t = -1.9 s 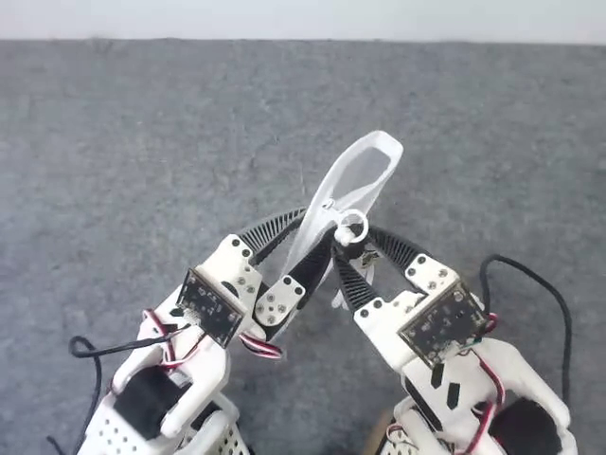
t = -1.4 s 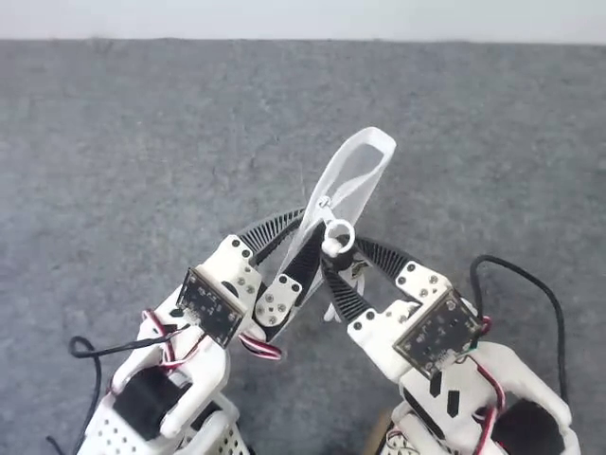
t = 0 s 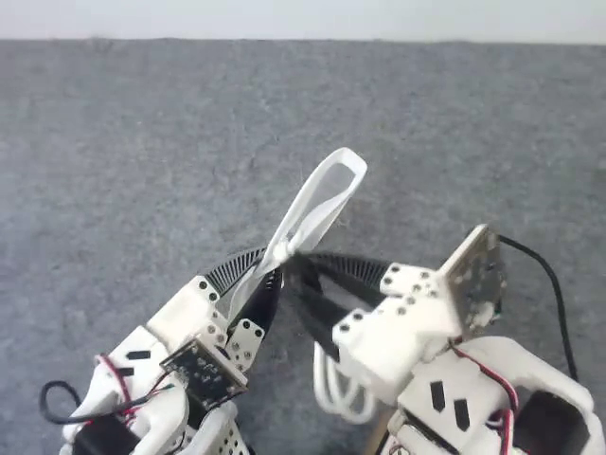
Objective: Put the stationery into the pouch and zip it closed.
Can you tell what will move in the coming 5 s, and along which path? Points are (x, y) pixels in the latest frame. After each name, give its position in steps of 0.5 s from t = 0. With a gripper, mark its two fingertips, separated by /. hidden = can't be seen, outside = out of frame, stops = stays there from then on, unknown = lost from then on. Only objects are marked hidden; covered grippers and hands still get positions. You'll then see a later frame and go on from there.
right gripper: (285, 263)/(298, 253) (327, 179)/(334, 175) (309, 252)/(326, 231) (293, 304)/(316, 271) (283, 270)/(297, 254) (293, 231)/(307, 222) (333, 184)/(342, 180) (326, 230)/(352, 213) (313, 259)/(343, 232) (321, 227)/(346, 205) (329, 196)/(350, 178)

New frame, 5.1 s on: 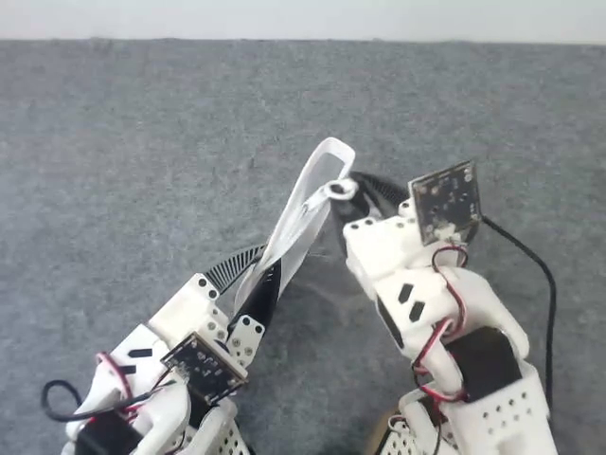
white mesh zipper pouch: (290, 235) (292, 235) (294, 235) (296, 235) (300, 238) (287, 227) (251, 232) (210, 246) (171, 263) stops
left gripper: (276, 245)/(281, 259) (276, 245)/(282, 260) (277, 246)/(283, 261) (278, 246)/(284, 262) (279, 247)/(285, 264) (261, 231)/(271, 244) (199, 206)/(237, 210) (133, 188)/(190, 181) (75, 180)/(131, 163) (123, 180)/(128, 178) (182, 193)/(187, 193)
right gripper: (330, 190)/(350, 173) (347, 172)/(370, 155) (371, 151)/(394, 134) (380, 147)/(404, 130) (396, 161)/(416, 144) (402, 184)/(445, 176) (394, 205)/(440, 197) (384, 221)/(427, 211) (376, 228)/(414, 221) (383, 238)/(389, 237) (377, 261)/(383, 260)

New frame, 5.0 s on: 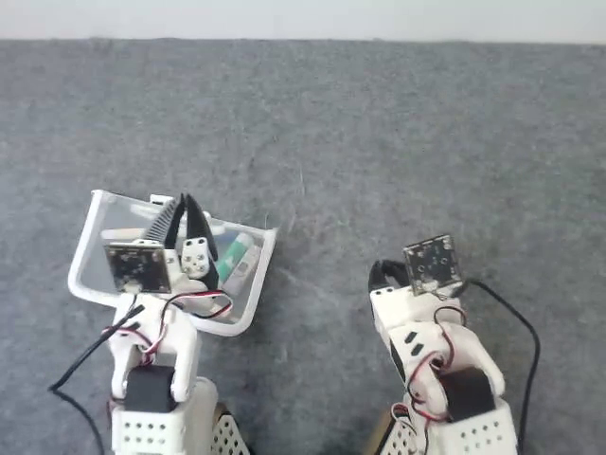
left gripper: (182, 193)/(187, 193) (200, 208)/(206, 210) (209, 239)/(215, 242) (214, 263)/(220, 264) stops
right gripper: (377, 261)/(383, 260) (375, 285)/(382, 283) (377, 302)/(384, 299) (380, 318)/(386, 315) stops

